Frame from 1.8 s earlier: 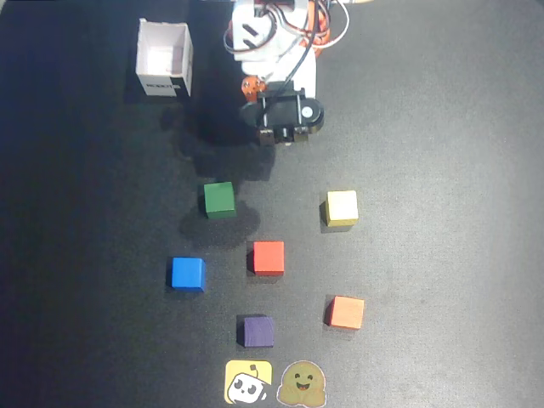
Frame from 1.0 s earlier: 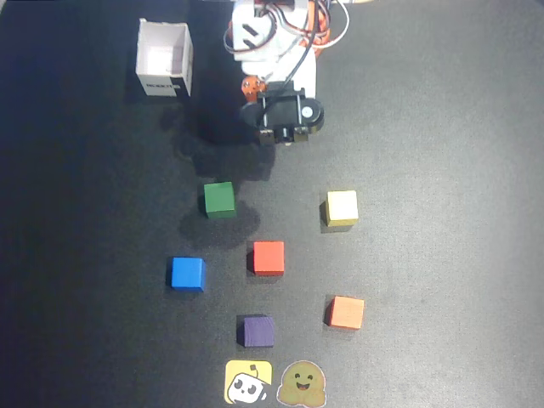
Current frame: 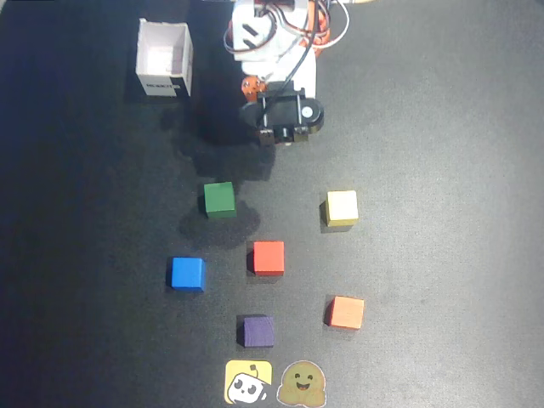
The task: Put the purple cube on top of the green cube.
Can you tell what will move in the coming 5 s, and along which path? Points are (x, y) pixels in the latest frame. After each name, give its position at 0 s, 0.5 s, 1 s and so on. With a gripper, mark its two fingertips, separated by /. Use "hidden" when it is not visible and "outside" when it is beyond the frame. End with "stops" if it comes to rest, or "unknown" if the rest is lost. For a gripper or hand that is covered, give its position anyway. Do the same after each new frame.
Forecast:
gripper: (282, 139)/(282, 139) (282, 139)/(282, 139) (282, 139)/(282, 139) (282, 139)/(282, 139) (282, 139)/(282, 139) (283, 141)/(282, 141) (282, 185)/(273, 184) (274, 270)/(258, 267) (273, 313)/(241, 307) (277, 326)/(245, 320) (281, 302)/(251, 299)

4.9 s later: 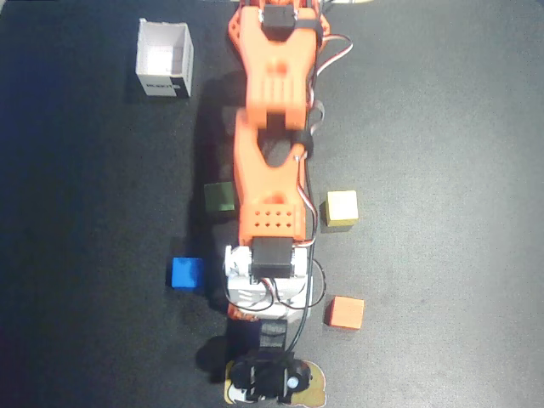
purple cube: (258, 331) (260, 333) (261, 334) (263, 335) (263, 335) (263, 330) (263, 316) (244, 271) (225, 223) (218, 195) (211, 194)
gripper: (281, 313)/(250, 309) (281, 302)/(252, 299) (279, 326)/(251, 322) (278, 338)/(259, 334) (278, 339)/(261, 336) (278, 335)/(261, 332) (279, 327)/(261, 324) (264, 293)/(246, 288) (234, 222)/(217, 216) (233, 199)/(216, 193) (223, 197)/(207, 191)

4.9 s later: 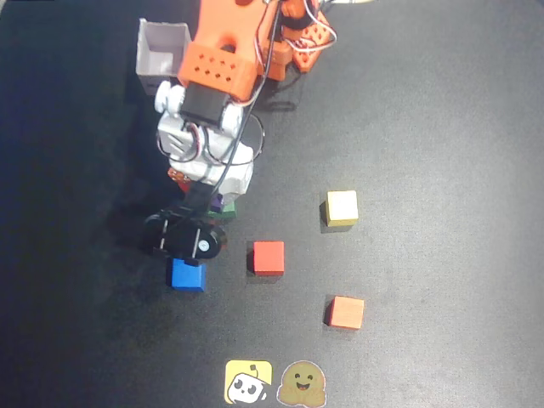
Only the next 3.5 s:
gripper: (224, 197)/(207, 191) (224, 194)/(208, 188) (227, 193)/(211, 187) (230, 193)/(209, 185) (234, 194)/(218, 188) (278, 182)/(277, 182) (279, 184)/(279, 184) (281, 154)/(280, 154)

